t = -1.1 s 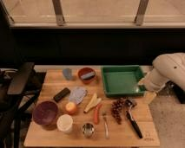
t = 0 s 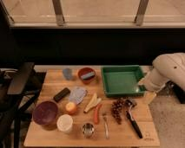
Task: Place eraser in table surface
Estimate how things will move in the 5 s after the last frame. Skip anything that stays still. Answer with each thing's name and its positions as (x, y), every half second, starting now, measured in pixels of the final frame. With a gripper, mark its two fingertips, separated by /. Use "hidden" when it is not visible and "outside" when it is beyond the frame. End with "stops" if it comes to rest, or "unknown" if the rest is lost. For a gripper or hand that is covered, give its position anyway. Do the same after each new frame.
robot's right gripper: (143, 105)/(137, 87) (142, 103)/(135, 85) (124, 100)/(115, 82) (103, 101)/(93, 84) (100, 102)/(89, 85) (95, 96)/(84, 80) (77, 90)/(65, 77) (68, 92)/(55, 81) (67, 94)/(55, 83) (66, 96)/(53, 86) (64, 102)/(52, 93)

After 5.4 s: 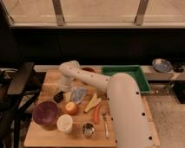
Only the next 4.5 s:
black eraser: (62, 95) (64, 96) (65, 93) (66, 87) (66, 82) (66, 81) (65, 84) (63, 88) (61, 93) (61, 94)
robot's right gripper: (65, 105)/(55, 95) (63, 102)/(58, 97) (62, 96)/(61, 96) (64, 90)/(63, 89) (64, 85)/(63, 85) (63, 84)/(62, 83) (62, 87)/(61, 86) (60, 91)/(59, 91) (60, 98)/(55, 94) (62, 101)/(53, 91)

